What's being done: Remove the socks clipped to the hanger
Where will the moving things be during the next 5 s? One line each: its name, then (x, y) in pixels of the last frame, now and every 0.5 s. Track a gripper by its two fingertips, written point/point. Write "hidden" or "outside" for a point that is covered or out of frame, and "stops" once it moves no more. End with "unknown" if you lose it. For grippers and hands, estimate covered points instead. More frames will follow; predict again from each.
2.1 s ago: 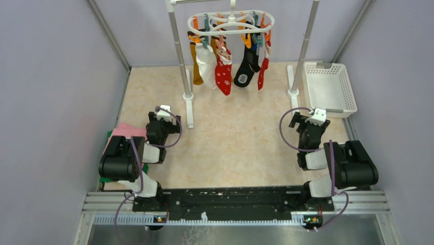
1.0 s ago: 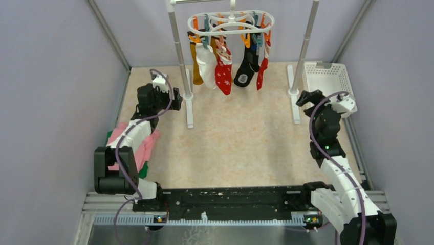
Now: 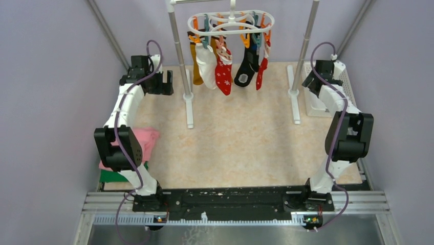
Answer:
white plastic basket: (330, 89) (330, 89) (329, 101) (324, 125) (291, 130) (249, 138) (222, 139) (217, 145) stops
robot's right gripper: (309, 86)/(324, 95) (308, 93)/(313, 95) (310, 95)/(311, 96) (314, 107)/(315, 107) (271, 127)/(271, 127) (236, 152)/(236, 152) (215, 159)/(215, 159) (223, 171)/(233, 153) (234, 148)/(251, 144) (252, 149)/(267, 149) (258, 130)/(269, 131)

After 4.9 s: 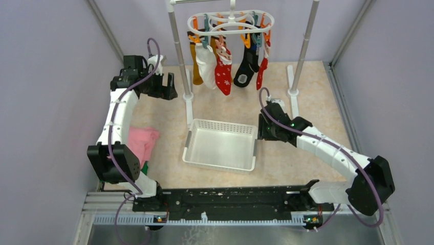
red snowflake sock: (223, 70) (223, 70) (223, 70) (223, 70) (223, 70) (223, 70) (223, 70) (223, 70) (224, 75) (220, 80) (216, 82)
robot's left gripper: (160, 92)/(177, 96) (162, 73)/(178, 79) (166, 72)/(181, 78) (194, 72)/(206, 84) (206, 57)/(216, 67) (212, 79)/(222, 86) (211, 86)/(221, 94) (212, 83)/(221, 92) (211, 80)/(218, 90) (211, 79)/(214, 86) (214, 89)/(214, 93)
robot's right gripper: (259, 135)/(269, 135) (237, 91)/(255, 89) (210, 83)/(225, 78) (227, 73)/(236, 69) (223, 66)/(224, 66) (223, 69)/(231, 66) (220, 44)/(237, 37) (224, 69)/(227, 68) (224, 69)/(225, 69) (222, 74)/(222, 74) (217, 76)/(218, 76)

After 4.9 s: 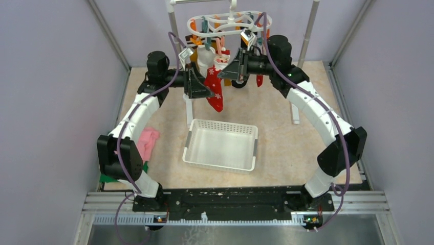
red snowflake sock: (216, 82) (216, 82) (216, 81) (217, 81) (218, 81) (217, 87) (218, 111) (220, 142) (219, 150) stops
white sock: (206, 67) (204, 65) (204, 65) (204, 64) (205, 64) (206, 65) (212, 69) (214, 71) (215, 72) (222, 68) (230, 73)
mustard sock with striped cuff: (196, 62) (196, 60) (196, 60) (195, 59) (196, 59) (195, 59) (196, 61) (196, 63) (197, 64) (202, 64) (211, 67)
robot's left gripper: (214, 87)/(214, 93) (213, 88)/(213, 89) (213, 88)/(213, 89) (213, 88)/(213, 88) (215, 89)/(215, 89) (216, 89)/(216, 90) (219, 105)/(219, 105) (224, 134)/(225, 138) (211, 114)/(219, 129) (205, 72)/(214, 84) (217, 74)/(221, 84)
robot's right gripper: (217, 75)/(218, 75) (222, 70)/(236, 67) (219, 41)/(232, 33) (214, 48)/(224, 41) (214, 43)/(221, 39) (217, 41)/(219, 40) (220, 39)/(221, 39) (223, 39)/(224, 39) (224, 41)/(224, 41) (234, 37)/(235, 37) (236, 39)/(237, 39)

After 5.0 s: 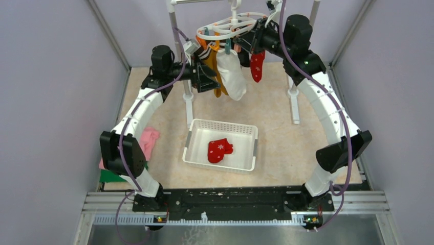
mustard sock with striped cuff: (212, 68) (211, 67) (211, 67) (208, 70) (204, 70) (202, 68) stops
robot's left gripper: (217, 74)/(221, 84) (220, 76)/(224, 84) (223, 77)/(226, 82) (224, 78)/(224, 78) (223, 77)/(223, 77) (223, 79)/(223, 79) (224, 79)/(224, 79) (227, 82)/(228, 82) (230, 82)/(230, 82) (232, 83)/(232, 83) (232, 85)/(232, 85)
robot's right gripper: (236, 39)/(237, 39) (234, 40)/(235, 40) (234, 40)/(235, 40) (233, 46)/(247, 43) (233, 55)/(244, 47) (222, 57)/(228, 50) (218, 50)/(224, 43) (217, 48)/(224, 42) (217, 44)/(219, 41) (216, 55)/(222, 52) (215, 44)/(220, 41)

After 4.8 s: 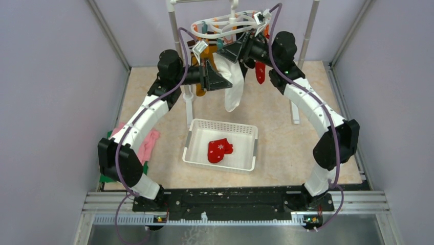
white sock: (231, 79) (231, 80) (228, 86) (219, 115) (210, 141) (209, 145) stops
white oval clip hanger: (231, 26) (231, 26) (232, 25) (234, 27) (235, 27) (237, 27) (239, 28) (241, 29) (244, 30) stops
mustard sock with striped cuff: (201, 67) (201, 67) (204, 68) (205, 70) (211, 75) (218, 79) (223, 78) (226, 78) (232, 80) stops
second mustard sock: (216, 58) (216, 58) (216, 58) (218, 60) (222, 70) (224, 71) (228, 70) (231, 70) stops
black sock: (242, 61) (241, 60) (240, 60) (237, 62) (234, 63) (231, 64) (230, 63) (229, 61) (226, 62) (225, 65) (225, 66)
second red snowflake sock: (261, 59) (260, 59) (261, 57) (259, 57) (253, 57) (248, 55) (252, 54) (253, 56) (247, 58) stops
robot's left gripper: (232, 84)/(232, 84) (233, 85)/(233, 86) (230, 90)/(230, 91) (220, 108)/(224, 114) (210, 125)/(217, 137) (207, 99)/(218, 113) (215, 74)/(227, 85) (220, 73)/(230, 82) (227, 93)/(234, 101) (234, 91)/(236, 98) (232, 87)/(235, 93)
robot's right gripper: (216, 50)/(222, 47) (213, 44)/(217, 41) (216, 42)/(216, 42) (228, 38)/(228, 38) (237, 37)/(237, 37) (245, 36)/(246, 36) (249, 36)/(249, 36) (255, 35)/(255, 35) (262, 33)/(262, 33) stops

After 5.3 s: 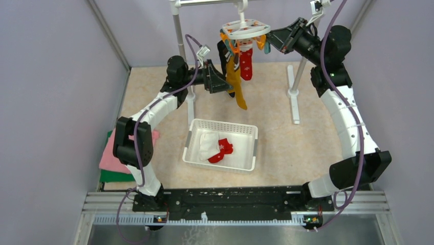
white oval clip hanger: (245, 31) (245, 31) (242, 29) (235, 28) (236, 28) (235, 28) (237, 28) (237, 28) (238, 28) (237, 28) (243, 25)
second mustard sock: (232, 72) (230, 73) (228, 71) (223, 66) (224, 66) hidden hidden hidden hidden hidden (234, 67)
black sock: (226, 67) (225, 65) (224, 61) (225, 53) (224, 53) (221, 52) (222, 52) hidden hidden hidden (216, 54)
second red snowflake sock: (246, 60) (247, 59) (247, 56) (244, 49) (245, 51) (243, 50) hidden hidden (246, 50) (246, 51) (225, 57)
robot's left gripper: (232, 82)/(233, 87) (232, 83)/(232, 84) (231, 84)/(231, 84) (233, 87)/(233, 87) (236, 91)/(236, 91) (238, 92)/(238, 92) (241, 94)/(241, 94) (242, 94)/(242, 94) (242, 94)/(242, 94) (241, 95)/(241, 95) (235, 92)/(240, 94)
robot's right gripper: (263, 34)/(264, 34) (263, 34)/(264, 34) (260, 36)/(267, 37) (265, 54)/(280, 56) (224, 69)/(241, 60) (208, 61)/(226, 53) (217, 57)/(234, 51) (217, 50)/(234, 45) (218, 50)/(229, 47) (225, 51)/(228, 50) (250, 39)/(250, 39)

